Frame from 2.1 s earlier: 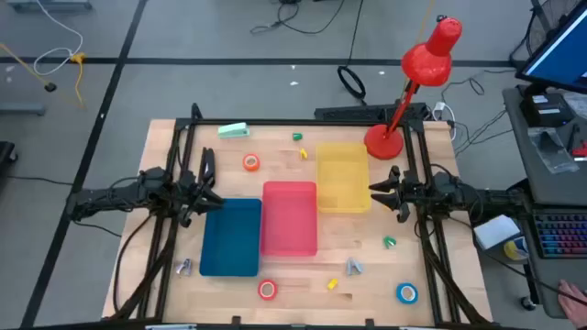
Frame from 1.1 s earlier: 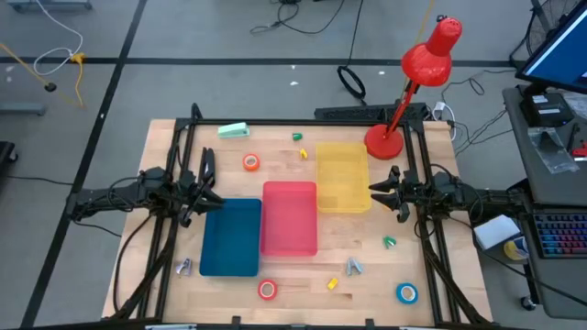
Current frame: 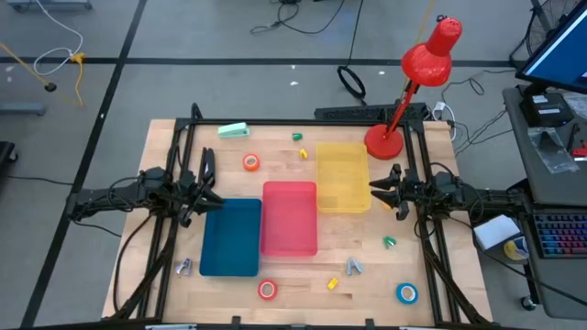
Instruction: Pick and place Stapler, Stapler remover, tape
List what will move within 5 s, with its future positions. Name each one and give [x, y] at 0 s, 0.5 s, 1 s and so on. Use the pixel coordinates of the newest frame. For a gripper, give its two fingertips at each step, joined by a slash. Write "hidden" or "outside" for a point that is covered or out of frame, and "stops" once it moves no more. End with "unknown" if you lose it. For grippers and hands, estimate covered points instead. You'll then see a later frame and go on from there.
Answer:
robot's left gripper: [226, 204]/[224, 207] [226, 204]/[224, 207] [218, 179]/[216, 182] [218, 154]/[217, 156] [215, 148]/[218, 149] [196, 164]/[200, 165] [194, 164]/[198, 164] [197, 163]/[202, 164] [192, 162]/[203, 165] [191, 166]/[201, 168] [194, 168]/[203, 171]
robot's right gripper: [370, 191]/[370, 184] [370, 191]/[370, 184] [379, 169]/[379, 164] [380, 164]/[381, 159] stops

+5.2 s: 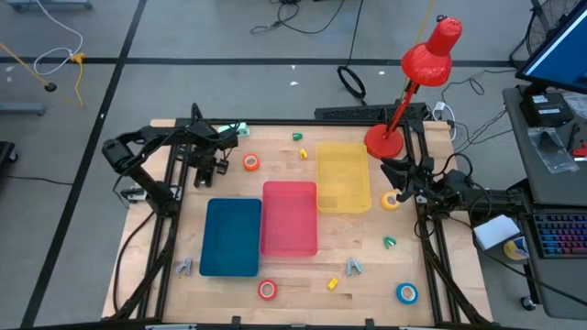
black stapler: [205, 168] [202, 169] [202, 168] [218, 160] [248, 150] [264, 171] [269, 186] [278, 197] [280, 201] [283, 204] [283, 206]
robot's left gripper: [197, 169]/[202, 171] [197, 171]/[200, 172] [191, 169]/[193, 169] [218, 162]/[220, 162] [247, 153]/[248, 153] [263, 175]/[264, 175] [266, 189]/[267, 188] [276, 199]/[277, 198] [275, 199]/[277, 199] [281, 206]/[282, 205] [280, 207]/[282, 207]
robot's right gripper: [380, 164]/[381, 159] [380, 164]/[381, 159] [380, 164]/[381, 159] [379, 165]/[380, 159] [352, 174]/[353, 165] [314, 175]/[315, 165] [300, 184]/[299, 173] [288, 189]/[284, 173] [290, 190]/[285, 175] [290, 197]/[283, 183] [289, 197]/[284, 187]

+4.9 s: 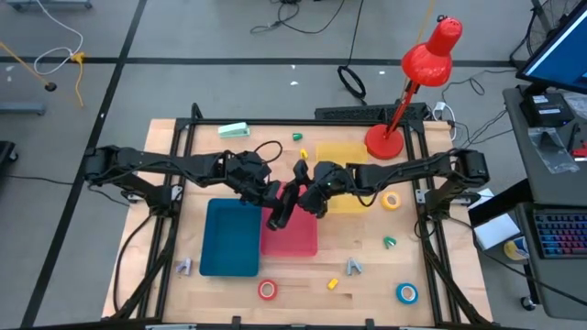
black stapler: [283, 206] [283, 204] [281, 193] [287, 182] [304, 173] [321, 163] [345, 161] [352, 166] [349, 175] stops
robot's left gripper: [281, 207]/[282, 207] [280, 204]/[281, 204] [279, 194]/[284, 193] [279, 178]/[283, 177] [281, 170]/[284, 168] [278, 152]/[282, 151] [277, 148]/[281, 147] [275, 143]/[280, 143] stops
robot's right gripper: [289, 197]/[284, 186] [289, 194]/[286, 187] [290, 186]/[287, 179] [295, 181]/[293, 173] [301, 177]/[299, 170] [335, 171]/[337, 164] [345, 173]/[351, 170] [350, 178]/[357, 177] [348, 187]/[356, 187] stops

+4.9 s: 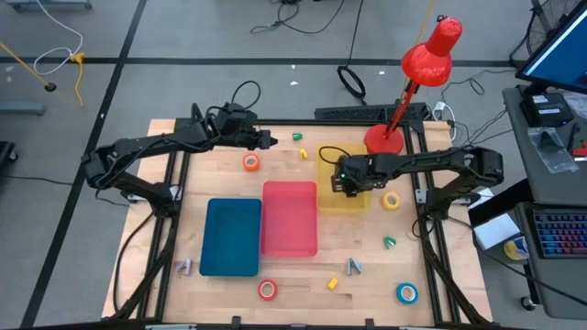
robot's left gripper: [274, 140]/[279, 141] [274, 140]/[279, 141] [276, 145]/[281, 147] [278, 150]/[281, 155] [249, 137]/[254, 142] [230, 108]/[235, 114] [226, 122]/[230, 128] [229, 126]/[231, 132] [224, 121]/[227, 131] [225, 124]/[228, 136] [225, 128]/[229, 139]
robot's right gripper: [345, 187]/[354, 187] [345, 188]/[355, 187] [351, 186]/[359, 184] [358, 188]/[363, 182] [362, 184]/[365, 179] stops

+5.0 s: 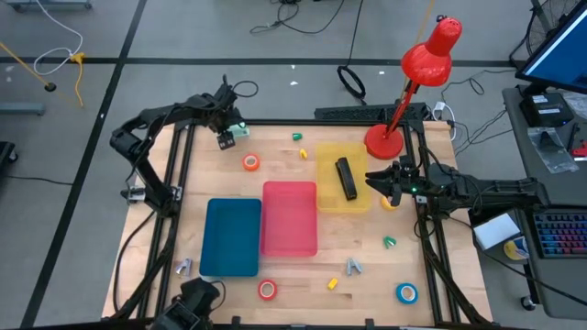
mint green stapler: [233, 131] [230, 136] [235, 134] [240, 132] [265, 151] [286, 165] [292, 168] stops
robot's left gripper: [225, 128]/[229, 139] [225, 136]/[227, 144] [223, 140]/[225, 145] [230, 135]/[232, 141] [255, 155]/[257, 163] [276, 168]/[277, 176] [282, 169]/[283, 177] stops
robot's right gripper: [365, 181]/[365, 176] [365, 181]/[365, 176] [364, 181]/[365, 176] [361, 175]/[360, 170] [337, 175]/[338, 168] [319, 172]/[320, 161] [308, 178]/[311, 160] [299, 174]/[301, 156] [292, 177]/[292, 160] [292, 172]/[293, 161] [293, 170]/[294, 162]

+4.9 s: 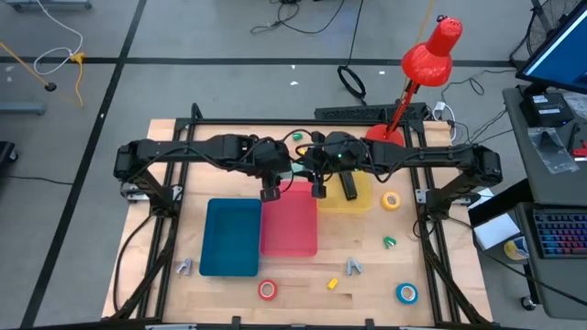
mint green stapler: [294, 169] [310, 162] [331, 163] [330, 168] [330, 173] stops
robot's left gripper: [280, 168]/[282, 178] [266, 156]/[271, 175] [257, 145]/[265, 162] [257, 146]/[260, 163] [242, 139]/[244, 155] [238, 144]/[239, 159] [238, 144]/[239, 160] [238, 145]/[239, 161] [238, 144]/[239, 159] stops
robot's right gripper: [293, 171]/[293, 163] [311, 158]/[314, 151] [331, 158]/[337, 154] [330, 159]/[336, 159] [330, 167]/[337, 166] [329, 173]/[335, 173] [325, 178]/[332, 178] [338, 167]/[342, 167] [387, 190]/[388, 190] [400, 192]/[405, 190] [410, 205]/[423, 200]

